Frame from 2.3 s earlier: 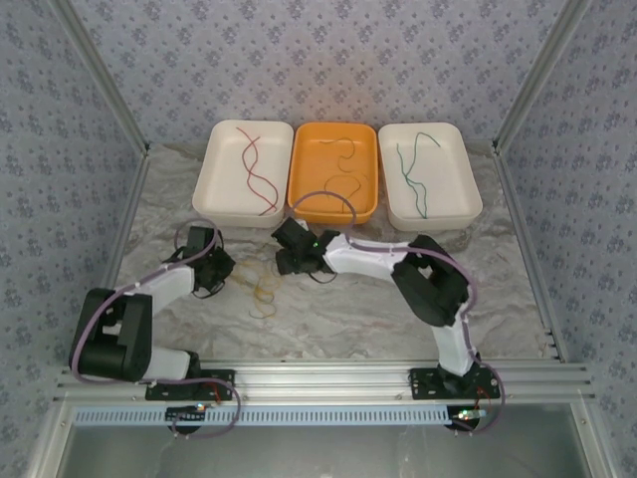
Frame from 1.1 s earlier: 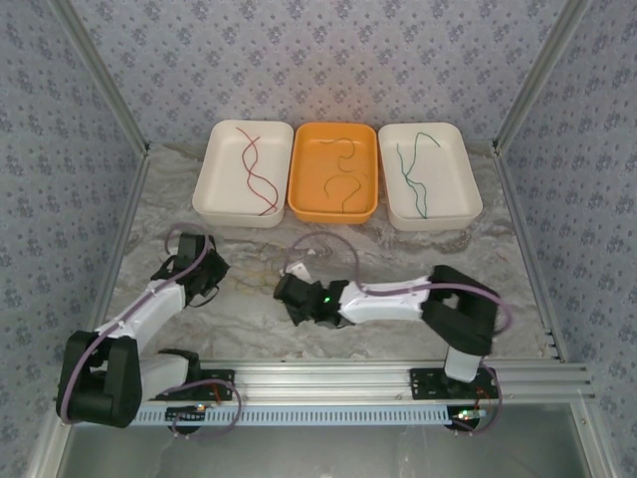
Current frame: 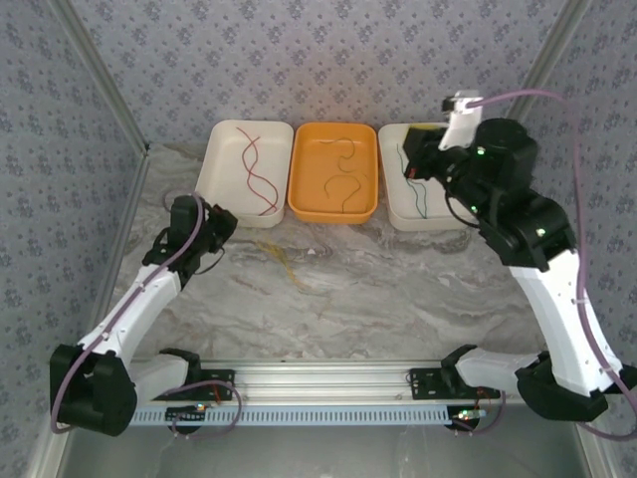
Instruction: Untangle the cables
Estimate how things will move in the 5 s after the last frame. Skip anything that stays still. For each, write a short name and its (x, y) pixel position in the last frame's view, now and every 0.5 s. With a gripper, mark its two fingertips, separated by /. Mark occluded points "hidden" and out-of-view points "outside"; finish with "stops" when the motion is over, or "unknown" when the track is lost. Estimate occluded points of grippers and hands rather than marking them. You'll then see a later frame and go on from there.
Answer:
yellow cable: (281, 259) (281, 259) (281, 259) (284, 251) (290, 238) (297, 225) (295, 238) (291, 247) (292, 255) (297, 263) (302, 271)
yellow cable: (286, 267) (286, 267) (286, 267) (288, 260) (292, 248) (296, 236) (293, 245) (289, 251) (288, 256) (293, 264) (299, 271)
robot's left gripper: (232, 219)/(233, 219) (237, 221)/(238, 220) (239, 223)/(239, 222) (219, 240)/(227, 233) (240, 244)/(255, 233) (269, 231)/(288, 229) (279, 253)/(293, 257) (266, 267)/(286, 271) (249, 273)/(261, 270) (273, 277)/(282, 273) (274, 276)/(284, 264)
robot's right gripper: (408, 129)/(409, 129) (318, 286)/(336, 277) (306, 292)/(313, 285) (339, 227)/(340, 226) (328, 178)/(329, 177) (308, 188)/(309, 187) (299, 210)/(300, 210) (297, 228)/(298, 228) (310, 235)/(310, 235) (320, 258)/(321, 258) (321, 277)/(321, 277)

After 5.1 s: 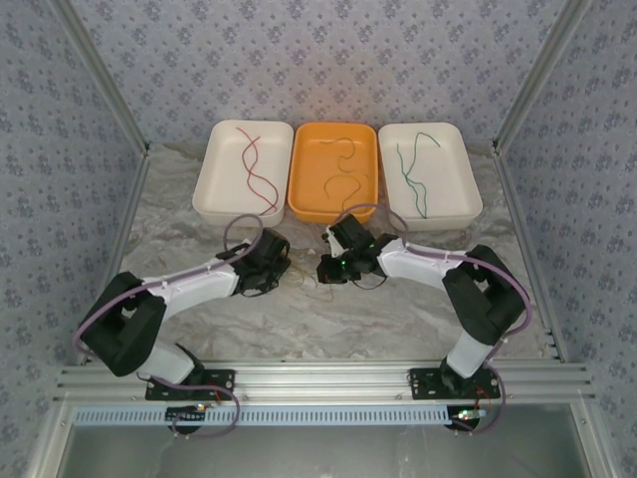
yellow cable: (303, 273) (300, 275) (299, 277) (302, 262) (335, 213) (375, 195) (343, 224) (266, 209) (227, 182) (223, 166) (221, 157)
yellow cable: (301, 273) (299, 275) (296, 278) (287, 274) (272, 250) (262, 243) (300, 240) (317, 245) (301, 247) (275, 246) (263, 245)
robot's left gripper: (274, 275)/(282, 263) (273, 285)/(280, 269) (274, 286)/(276, 278) (255, 275)/(255, 274) (208, 257)/(208, 257) (163, 268)/(163, 267) (152, 233)/(152, 233) (143, 145)/(143, 144) (117, 56)/(116, 55) (176, 61)/(176, 60) (186, 63)/(186, 63)
robot's right gripper: (320, 278)/(320, 278) (316, 279)/(317, 279) (314, 282)/(314, 282) (343, 260)/(344, 260) (421, 182)/(422, 182) (498, 150)/(499, 151) (499, 175)/(499, 175) (439, 246)/(440, 247) (425, 264)/(426, 265) (373, 242)/(396, 242) (269, 260)/(288, 237)

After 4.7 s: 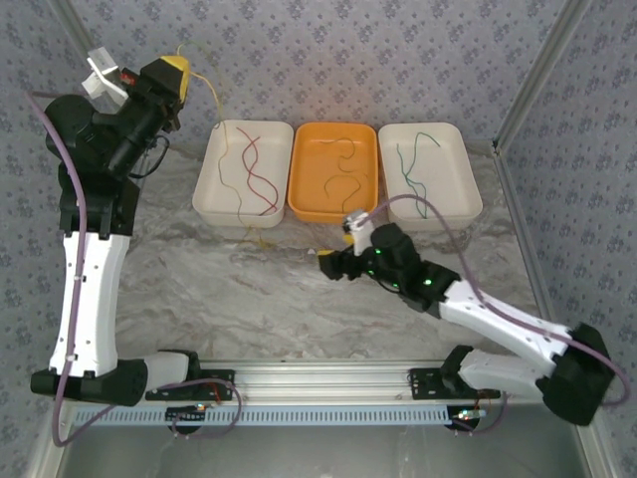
yellow cable: (221, 159) (222, 156) (235, 163) (268, 184) (301, 205) (321, 216) (321, 214) (329, 198) (360, 169) (408, 151) (418, 159)
yellow cable: (265, 245) (262, 244) (274, 249) (305, 262) (337, 275) (356, 283) (356, 283) (341, 281) (310, 280) (297, 283) (297, 287)
robot's left gripper: (183, 62)/(183, 61) (182, 63)/(182, 62) (175, 83)/(175, 83) (200, 198)/(203, 194) (231, 248)/(243, 239) (285, 266)/(310, 269) (303, 244)/(332, 251) (311, 238)/(312, 238) (264, 239)/(264, 239) (235, 261)/(236, 261) (242, 257)/(264, 244)
robot's right gripper: (321, 253)/(345, 238) (243, 245)/(262, 222) (247, 226)/(248, 226) (279, 188)/(279, 187) (305, 176)/(306, 176) (315, 166)/(315, 166) (318, 165)/(318, 166) (346, 150)/(346, 151) (420, 97)/(421, 97) (451, 84)/(451, 84) (448, 81)/(448, 81)

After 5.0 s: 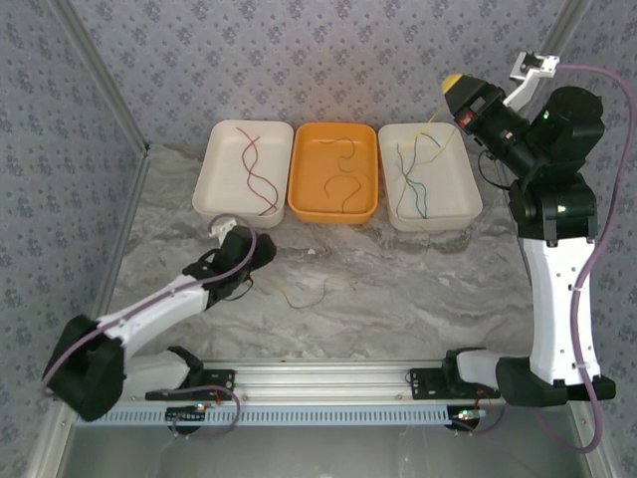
yellow cable: (418, 159) (391, 211) (380, 234) (403, 268) (407, 276) (405, 278) (404, 279) (404, 279) (405, 275) (405, 259) (390, 223)
yellow cable: (297, 287) (297, 287) (297, 287) (297, 287) (297, 287) (297, 287) (297, 287) (297, 287) (297, 287) (296, 286) (295, 273)
robot's left gripper: (243, 255)/(265, 243) (243, 222)/(265, 212) (288, 252)/(306, 245) (274, 272)/(295, 264) (243, 274)/(258, 265) (309, 265)/(326, 261) (347, 272)/(365, 273) (356, 307)/(367, 304) (373, 303)/(385, 296) (367, 294)/(368, 293) (343, 252)/(343, 252)
robot's right gripper: (447, 81)/(447, 82) (380, 141)/(380, 141) (374, 169)/(374, 169) (418, 218)/(418, 218) (414, 230)/(415, 231) (415, 233)/(415, 233) (414, 239)/(415, 240) (414, 238)/(414, 238) (414, 238)/(415, 239) (416, 216)/(417, 216) (415, 172)/(415, 172)

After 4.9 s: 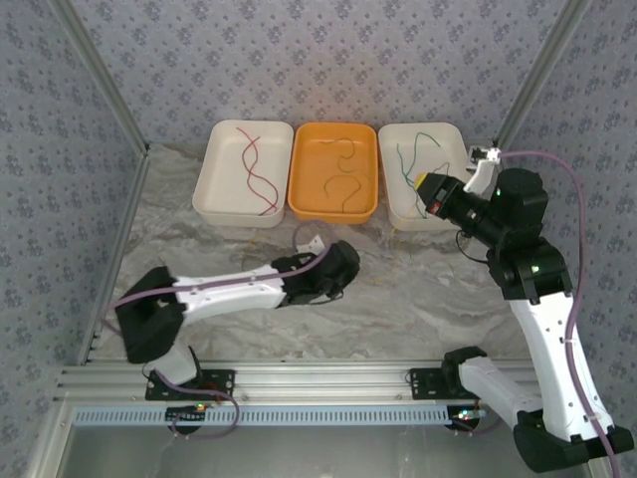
yellow cable: (395, 227) (370, 206) (356, 204) (356, 174) (392, 149) (402, 144) (394, 153) (386, 161) (377, 161) (367, 155) (357, 150)
yellow cable: (295, 281) (295, 241) (296, 263) (287, 266) (285, 268) (279, 271) (269, 275) (259, 278) stops
robot's left gripper: (350, 268)/(350, 268) (293, 210)/(297, 203) (280, 227)/(293, 209) (297, 267)/(310, 257) (300, 278)/(304, 275) (258, 280)/(259, 279) (250, 255)/(270, 237) (274, 234)/(294, 218) (319, 234)/(328, 204) (324, 211)/(324, 210) (261, 139)/(261, 139)
robot's right gripper: (418, 179)/(418, 179) (385, 158)/(386, 158) (358, 116)/(358, 116) (373, 71)/(373, 71) (420, 28)/(421, 28) outside (445, 31)/(446, 32) (398, 57)/(399, 57) (371, 78)/(371, 78) (362, 95)/(363, 95) (369, 94)/(370, 94)

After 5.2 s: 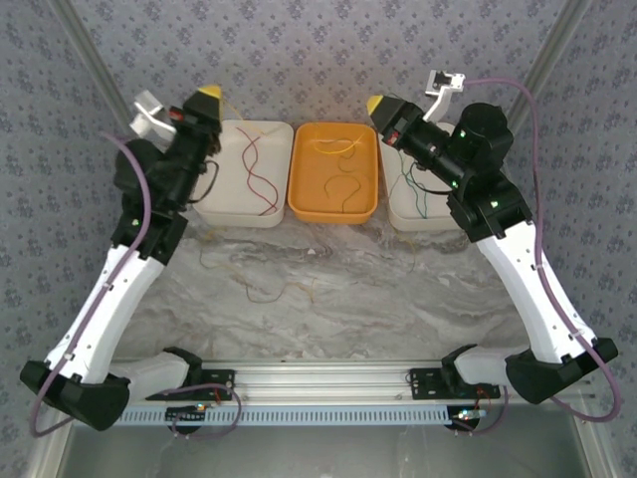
yellow cable: (353, 147) (331, 125) (308, 102) (312, 71) (320, 86) (326, 132) (330, 169) (330, 167) (334, 172) (338, 178) (336, 182)
robot's left gripper: (218, 90)/(218, 90) (184, 11)/(184, 11) outside outside (210, 34)/(210, 34) (260, 87)/(261, 87) (311, 152)/(311, 152) (273, 170)/(273, 170) (296, 137)/(297, 136) (321, 150)/(322, 150) (310, 165)/(335, 148)
robot's right gripper: (372, 101)/(372, 101) (349, 80)/(350, 80) (335, 53)/(335, 53) (344, 7)/(344, 7) (352, 16)/(352, 16) (337, 98)/(337, 98) (332, 143)/(335, 147) (320, 127)/(325, 131) (335, 141)/(341, 145) (386, 168)/(393, 172) (384, 201)/(392, 204)

